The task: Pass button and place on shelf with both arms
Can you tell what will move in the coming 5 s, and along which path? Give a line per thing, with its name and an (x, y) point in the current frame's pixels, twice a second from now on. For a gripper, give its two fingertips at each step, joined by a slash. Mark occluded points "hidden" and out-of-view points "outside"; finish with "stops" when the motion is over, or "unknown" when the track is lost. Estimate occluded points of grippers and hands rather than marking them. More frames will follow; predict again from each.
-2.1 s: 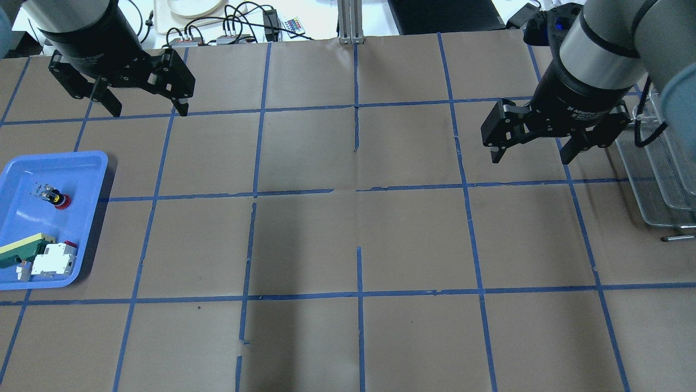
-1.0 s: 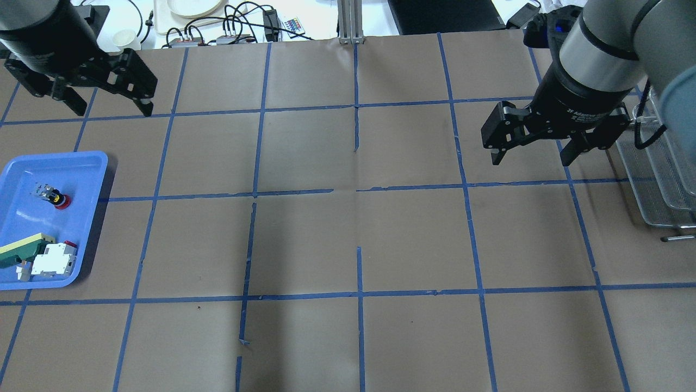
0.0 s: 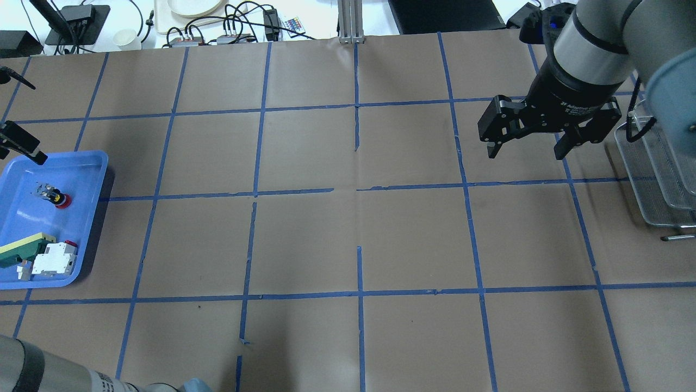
red push button: (52, 196) (52, 196) (52, 196) (52, 196) (52, 196) (73, 192) (109, 186) (184, 169) (282, 146) (312, 140) (340, 134)
robot's left gripper: (4, 158)/(40, 163) (10, 169)/(43, 176) (17, 181)/(48, 187) (30, 190)/(56, 195) (38, 191)/(53, 196) (31, 188)/(44, 192) (68, 189)/(77, 190) (179, 168)/(185, 162) (274, 149)/(279, 137) (326, 144)/(329, 128) (341, 138)/(342, 121)
robot's right gripper: (495, 153)/(556, 155) (494, 146)/(556, 148) (474, 139)/(533, 152) (461, 134)/(518, 153) (453, 136)/(509, 156) (431, 132)/(480, 164) (440, 119)/(476, 165) (422, 103)/(448, 159) (412, 109)/(434, 167) (403, 102)/(417, 157) (399, 105)/(409, 156)

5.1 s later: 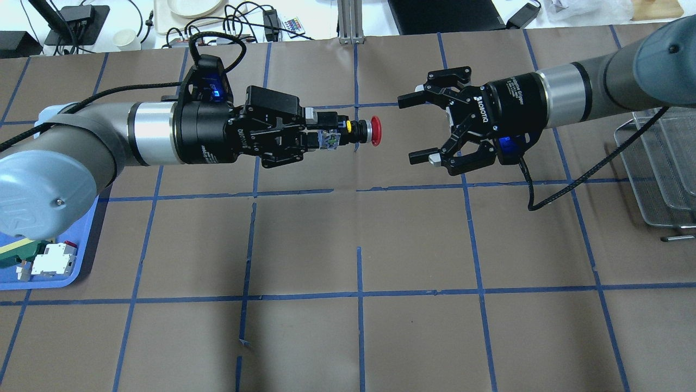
red push button: (347, 133) (348, 134) (350, 142) (350, 142) (350, 142) (350, 142) (350, 142) (350, 142) (350, 142) (356, 143) (364, 146)
robot's left gripper: (341, 138)/(342, 121) (343, 146)/(345, 131) (344, 148)/(345, 133) (344, 148)/(345, 134) (344, 148)/(345, 134) (344, 148)/(345, 133) (344, 148)/(346, 134) (344, 148)/(346, 133) (344, 147)/(346, 133) (344, 148)/(345, 133) (336, 155)/(338, 121)
robot's right gripper: (398, 98)/(406, 150) (392, 90)/(399, 143) (381, 98)/(388, 150) (377, 105)/(385, 156) (370, 113)/(380, 164) (369, 118)/(379, 170) (368, 121)/(379, 171) (366, 125)/(375, 169) (364, 135)/(368, 159) (366, 133)/(370, 157) (370, 134)/(375, 158)

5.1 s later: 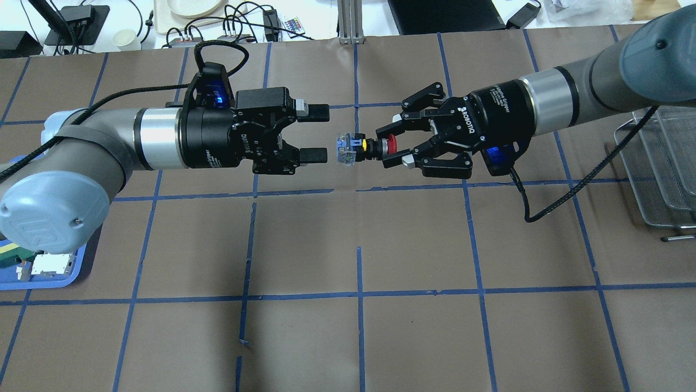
red push button: (367, 147) (465, 140) (564, 133) hidden hidden hidden hidden hidden hidden hidden hidden
robot's left gripper: (332, 155)/(334, 115) (290, 152)/(303, 115) (216, 136)/(248, 109) (180, 102)/(231, 95) (127, 93)/(188, 91) (133, 121)/(191, 115) (121, 121)/(180, 116) (120, 123)/(180, 118) stops
robot's right gripper: (377, 138)/(383, 161) (472, 142)/(487, 165) (592, 122)/(618, 134) outside outside outside outside outside outside (649, 104)/outside (542, 113)/(606, 118)

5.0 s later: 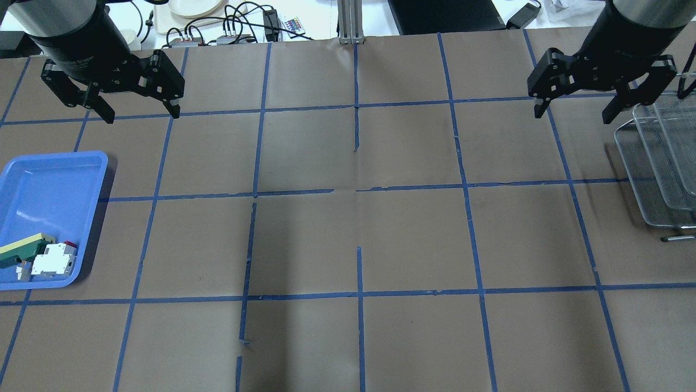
robot's right gripper: (543, 113)/(607, 118) (510, 140)/(576, 142) (492, 154)/(560, 153) (495, 151)/(563, 150) (519, 159)/(589, 162) (522, 161)/(593, 165) (521, 161)/(592, 164) (517, 161)/(586, 164) (513, 167)/(581, 170) stops

